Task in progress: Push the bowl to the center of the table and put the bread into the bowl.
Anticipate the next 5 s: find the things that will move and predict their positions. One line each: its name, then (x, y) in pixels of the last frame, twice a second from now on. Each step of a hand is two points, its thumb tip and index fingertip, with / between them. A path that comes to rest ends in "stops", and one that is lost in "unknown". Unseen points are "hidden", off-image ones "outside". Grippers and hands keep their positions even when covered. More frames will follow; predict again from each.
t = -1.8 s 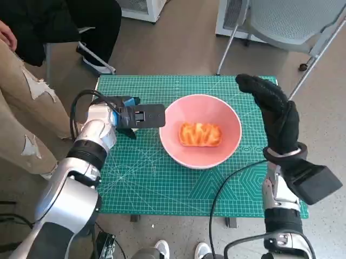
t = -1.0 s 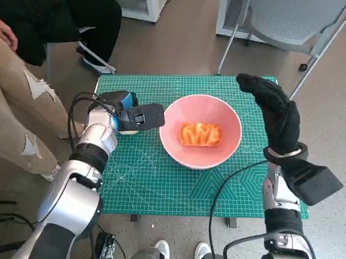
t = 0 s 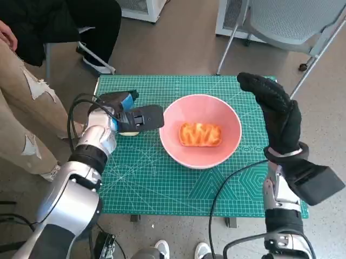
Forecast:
round bread bun: (129, 125) (129, 125) (128, 128) (129, 131) (130, 127) (130, 123) (130, 121) (130, 122) (129, 122) (130, 106) (142, 76)
left robot hand: (126, 128)/(137, 94) (125, 130)/(138, 99) (126, 138)/(136, 107) (130, 144)/(137, 111) (131, 142)/(138, 109) (131, 139)/(138, 107) (132, 138)/(139, 106) (132, 138)/(140, 108) (132, 135)/(140, 110) (135, 118)/(141, 96) (146, 92)/(153, 61)

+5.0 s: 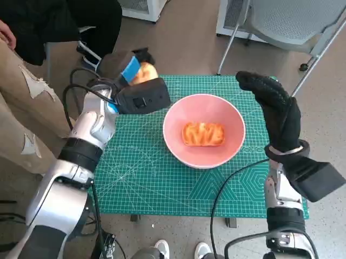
pink bowl: (204, 131) (204, 131) (204, 131) (204, 130) (204, 129) (203, 128) (200, 124) (196, 119) (194, 117) stops
round bread bun: (142, 76) (148, 77) (170, 86) (193, 101) (194, 108) (195, 108) (195, 107) (195, 105) (195, 103) stops
rectangular golden bread: (203, 134) (203, 134) (203, 134) (203, 134) (202, 132) (201, 129) (199, 127) (196, 124) stops
left robot hand: (146, 92)/(153, 61) (152, 93)/(159, 63) (172, 102)/(182, 72) (192, 117)/(207, 90) (192, 123)/(207, 100) (193, 123)/(209, 98) (193, 122)/(209, 89) (192, 119)/(209, 75) (182, 111)/(194, 55) (158, 94)/(156, 26) (137, 99)/(136, 31)
right robot hand: (258, 98)/(237, 76) (258, 98)/(237, 76) (259, 98)/(237, 76) (259, 98)/(238, 76) (262, 98)/(241, 76) (262, 97)/(242, 75) (262, 97)/(242, 75) (262, 97)/(241, 75) (262, 91)/(241, 68) (262, 76)/(240, 51) (261, 61)/(237, 33)

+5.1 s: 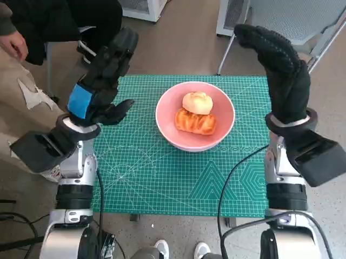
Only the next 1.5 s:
left robot hand: (133, 101)/(134, 33) (131, 106)/(136, 39) (133, 108)/(138, 42) (136, 108)/(140, 42)
right robot hand: (261, 58)/(236, 30) (257, 57)/(230, 28) stops

